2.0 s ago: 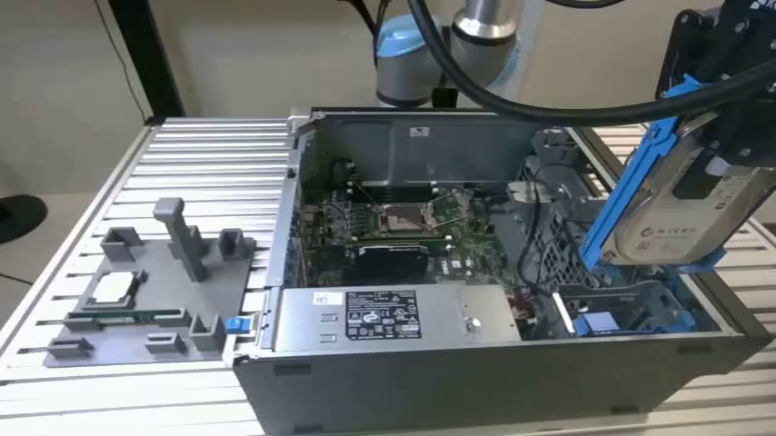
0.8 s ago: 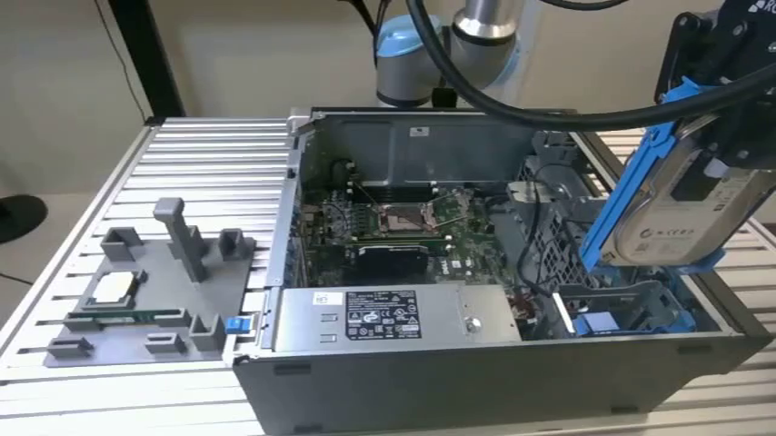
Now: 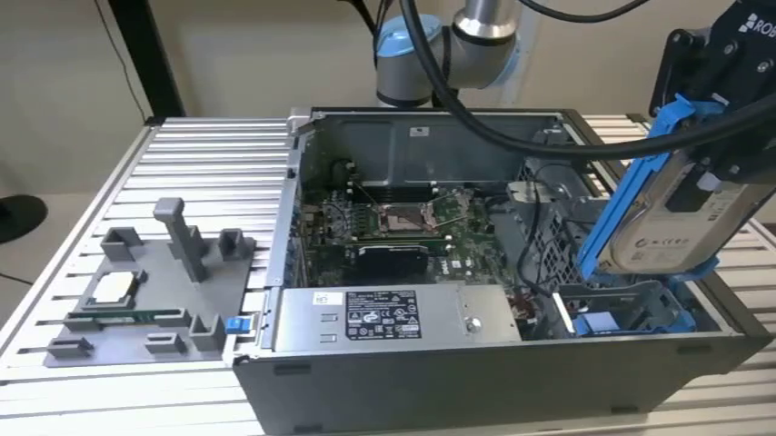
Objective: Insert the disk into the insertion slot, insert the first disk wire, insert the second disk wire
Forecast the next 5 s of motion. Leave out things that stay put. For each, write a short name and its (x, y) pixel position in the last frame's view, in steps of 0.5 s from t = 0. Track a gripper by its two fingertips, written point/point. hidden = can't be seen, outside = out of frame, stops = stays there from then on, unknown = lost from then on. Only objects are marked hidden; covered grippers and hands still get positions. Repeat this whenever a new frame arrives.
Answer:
hard disk in blue caddy: (680, 205) (675, 212) (670, 220) (665, 228) (663, 234) (662, 239) (658, 244) (654, 249) (651, 253) (647, 259) (644, 265)
gripper: (669, 195)/(669, 195) (664, 204)/(664, 204) (658, 212)/(658, 212) (652, 221)/(652, 221) (655, 226)/(655, 226) (653, 232)/(653, 232) (648, 235)/(648, 235) (642, 237)/(642, 237) (638, 242)/(638, 242) (636, 246)/(636, 246) (632, 252)/(632, 252)

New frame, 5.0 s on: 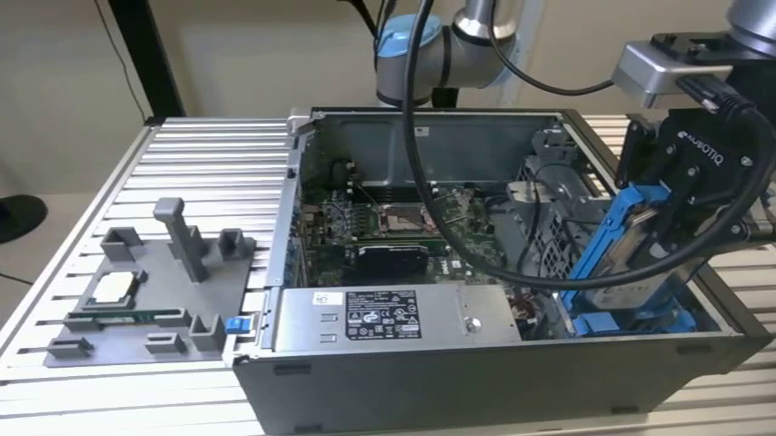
hard disk in blue caddy: (644, 265) (640, 271) (635, 278) (629, 286) (623, 294) (616, 302) stops
gripper: (632, 252)/(632, 252) (628, 259)/(628, 259) (614, 230)/(652, 283) (611, 214)/(665, 288) (617, 203)/(673, 277) (615, 198)/(670, 271) (616, 195)/(669, 267) (615, 195)/(666, 267) (612, 192)/(658, 265) (608, 187)/(651, 260) (608, 182)/(648, 256)

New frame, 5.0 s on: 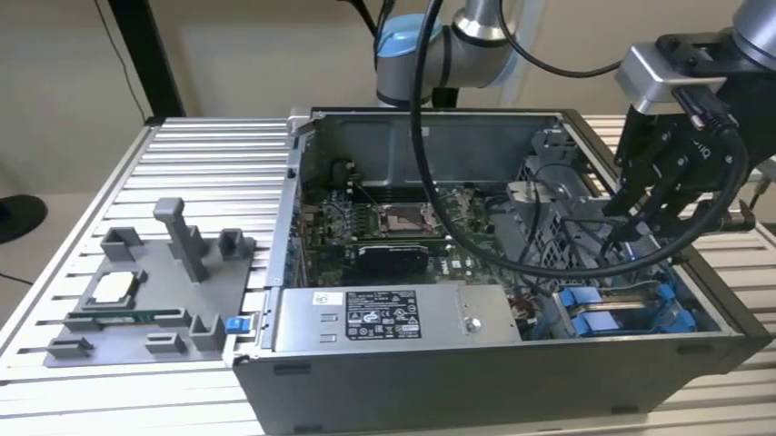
gripper: (608, 182)/(648, 256) (612, 184)/(652, 260) (615, 186)/(655, 265) (615, 187)/(653, 267) (615, 187)/(651, 267) (615, 186)/(651, 266) (624, 230)/(624, 230) (626, 235)/(626, 235) (626, 244)/(626, 244) (627, 247)/(627, 247) (629, 253)/(629, 253)

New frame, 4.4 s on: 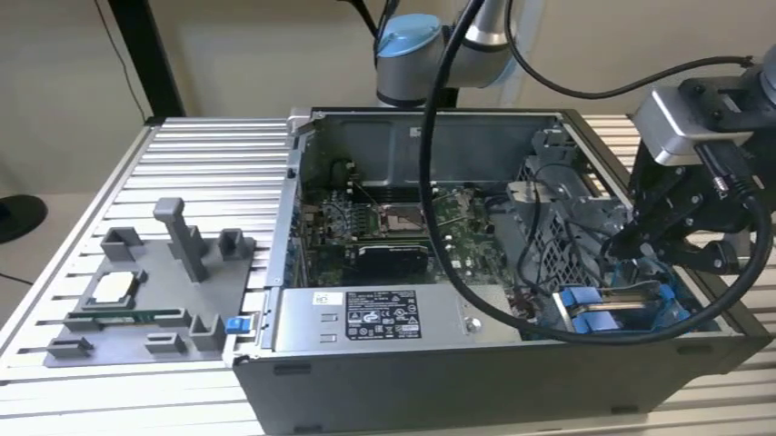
gripper: (626, 246)/(626, 246) (628, 252)/(628, 252) (631, 256)/(631, 256) (631, 256)/(631, 256) (634, 257)/(634, 257) (639, 259)/(639, 259) (640, 259)/(640, 259) (642, 262)/(642, 262) (645, 268)/(645, 268) (648, 275)/(648, 275) (648, 275)/(648, 275)

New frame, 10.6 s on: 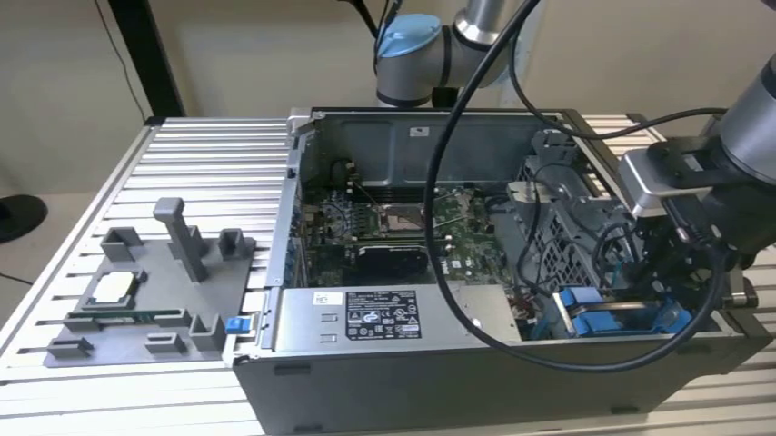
gripper: (644, 283)/(644, 283) (642, 287)/(642, 287) (639, 289)/(639, 289) (633, 237)/(674, 316) (644, 221)/(688, 301) (648, 215)/(693, 295) (649, 215)/(694, 296) (658, 215)/(704, 295) (665, 215)/(712, 295) (666, 215)/(713, 295) (677, 214)/(726, 294)

